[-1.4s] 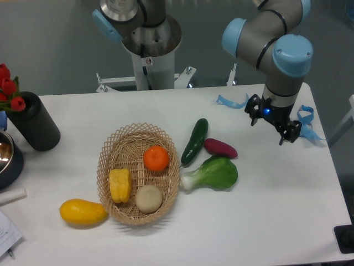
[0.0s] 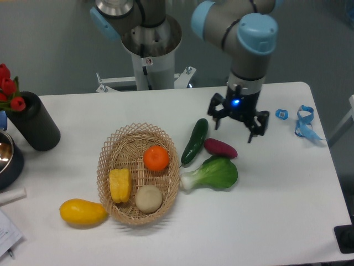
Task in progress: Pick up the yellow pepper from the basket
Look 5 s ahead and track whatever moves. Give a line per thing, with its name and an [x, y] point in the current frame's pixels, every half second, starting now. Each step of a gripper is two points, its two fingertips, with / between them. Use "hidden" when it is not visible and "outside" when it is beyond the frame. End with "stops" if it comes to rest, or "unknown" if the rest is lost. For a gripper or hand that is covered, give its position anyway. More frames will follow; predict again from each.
yellow bell pepper: [120, 185] [120, 185] [120, 185] [120, 185] [120, 185] [120, 185] [120, 185] [119, 184] [120, 180] [141, 174] [175, 167]
gripper: [246, 140]/[216, 128] [204, 154]/[173, 144] [177, 166]/[145, 159] [144, 179]/[112, 175] [140, 179]/[109, 175] [137, 181]/[106, 179] [133, 181]/[106, 180] [125, 181]/[112, 181] [125, 177]/[113, 176] [137, 170]/[125, 169] [177, 165]/[165, 164]

